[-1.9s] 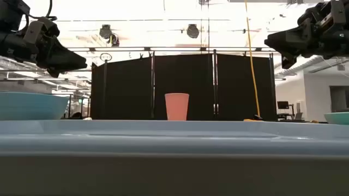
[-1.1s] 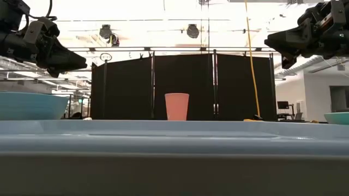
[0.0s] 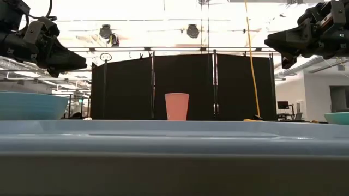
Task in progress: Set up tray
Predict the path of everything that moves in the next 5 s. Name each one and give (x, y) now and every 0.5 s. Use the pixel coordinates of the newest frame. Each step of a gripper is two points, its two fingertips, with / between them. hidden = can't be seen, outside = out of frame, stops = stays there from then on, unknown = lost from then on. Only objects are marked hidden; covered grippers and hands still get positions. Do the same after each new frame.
robot's right gripper: (266, 53)/(263, 56) (266, 53)/(263, 56) (266, 53)/(263, 56) (266, 53)/(263, 56) (266, 53)/(263, 56) (266, 52)/(263, 55) (266, 45)/(263, 49) (249, 41)/(250, 44) (196, 60)/(198, 61) (192, 82)/(194, 82) (185, 95)/(188, 96)

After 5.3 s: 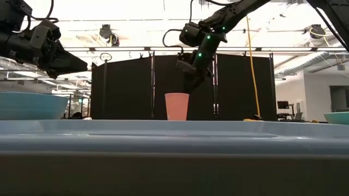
pink cup: (177, 108) (177, 108) (178, 108) (177, 107) (176, 66) (190, 54) (214, 77) (231, 94) (234, 101) (231, 102) (229, 102)
robot's right gripper: (183, 96)/(188, 96) (183, 96)/(188, 96) (182, 102)/(187, 102) (183, 103)/(184, 103) (173, 62)/(173, 62) (205, 59)/(205, 59) (208, 72)/(208, 72) (226, 94)/(226, 94) (228, 97)/(228, 97) (228, 97)/(230, 99) (223, 88)/(227, 92)

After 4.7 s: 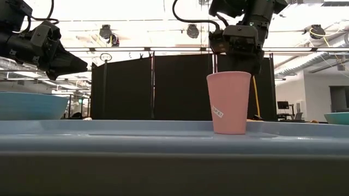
pink cup: (229, 102) (229, 102) (229, 102) (229, 102) (229, 102) (229, 102) (227, 102) (221, 102) (213, 102) (204, 102) (199, 102)
green plate: (347, 119) (347, 119) (347, 119) (347, 119) (348, 119) (348, 119) (348, 118) (337, 105) (313, 74) (290, 43) (248, 31)
blue ribbed bowl: (26, 107) (26, 107) (26, 107) (26, 107) (26, 107) (26, 107) (26, 107) (28, 107) (33, 108) (38, 108) (41, 109)
pale blue tray: (174, 148) (174, 148) (174, 148) (174, 148) (174, 148) (174, 148) (173, 148) (170, 148) (167, 149) (163, 150) (161, 150)
robot's right gripper: (226, 94)/(228, 97) (221, 75)/(225, 79) (252, 40)/(252, 50) (330, 109)/(331, 111) outside outside outside outside (338, 104)/(338, 104) (269, 74)/(269, 74) (190, 66)/(190, 67)

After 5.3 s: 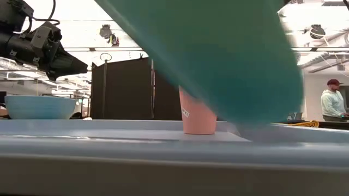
pink cup: (199, 102) (203, 102) (210, 102) (206, 102) (202, 103) hidden hidden hidden (202, 103) stops
green plate: (207, 41) (229, 49) (224, 52) (177, 64) (140, 75) (144, 84) (148, 93) (148, 102) (144, 110) (143, 113) (143, 113)
robot's left gripper: (88, 71)/(87, 67) (88, 71)/(87, 67) (88, 72)/(88, 68) (88, 72)/(88, 68) (88, 72)/(88, 68) (88, 72)/(88, 68) (88, 72)/(88, 68) (88, 72)/(88, 68) (88, 72)/(88, 68) (79, 81)/(80, 76) (71, 72)/(76, 68)
robot's right gripper: (166, 66)/(166, 66) (178, 95)/(178, 95) (190, 92)/(190, 92) (181, 77)/(181, 77) (168, 76)/(168, 76) (168, 75)/(168, 75) (166, 69)/(166, 75) (164, 64)/(163, 74) (155, 50)/(156, 63) outside/(182, 10) (222, 34)/(226, 37)

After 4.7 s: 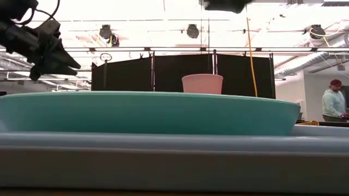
blue ribbed bowl: hidden hidden hidden hidden hidden (55, 81) (71, 73) (99, 58) (124, 54) (138, 56) (160, 61)
robot's left gripper: (78, 74)/(81, 68) (68, 77)/(73, 75) (56, 89)/(64, 88) (56, 99)/(65, 99) (54, 104)/(61, 105) (62, 93)/(62, 93) (93, 8)/(93, 7) (84, 2)/(83, 1) (106, 37)/(105, 36) (117, 29)/(116, 28) (138, 13)/outside
robot's right gripper: (203, 6)/(205, 14) (232, 35)/(237, 37) (257, 41)/(259, 47) (257, 43)/(259, 49) (257, 47)/(259, 52) (257, 46)/(259, 52) (257, 43)/(259, 50) (257, 41)/(259, 49) (257, 45)/(259, 53) stops

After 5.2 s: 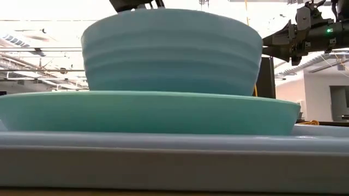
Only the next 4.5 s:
green plate: (143, 113) (143, 113) (145, 113) (162, 113) (182, 114) stops
blue ribbed bowl: (172, 64) (172, 64) (173, 64) (183, 64) (199, 64) (202, 64) stops
robot's left gripper: (147, 1)/outside (93, 40)/(81, 30) (20, 109)/(1, 105) (44, 109)/(27, 102) (69, 102)/(55, 92) (102, 35)/(93, 26) (95, 47)/(92, 41) (84, 58)/(78, 52) (80, 45)/(73, 40) (79, 49)/(72, 44)
robot's right gripper: (257, 47)/(259, 54) (257, 49)/(259, 56) (257, 49)/(259, 57) (257, 49)/(259, 57) (257, 49)/(259, 57) (256, 44)/(259, 53) (296, 82)/(306, 83) (294, 92)/(305, 94) (294, 106)/(305, 107) (304, 134)/(317, 136)

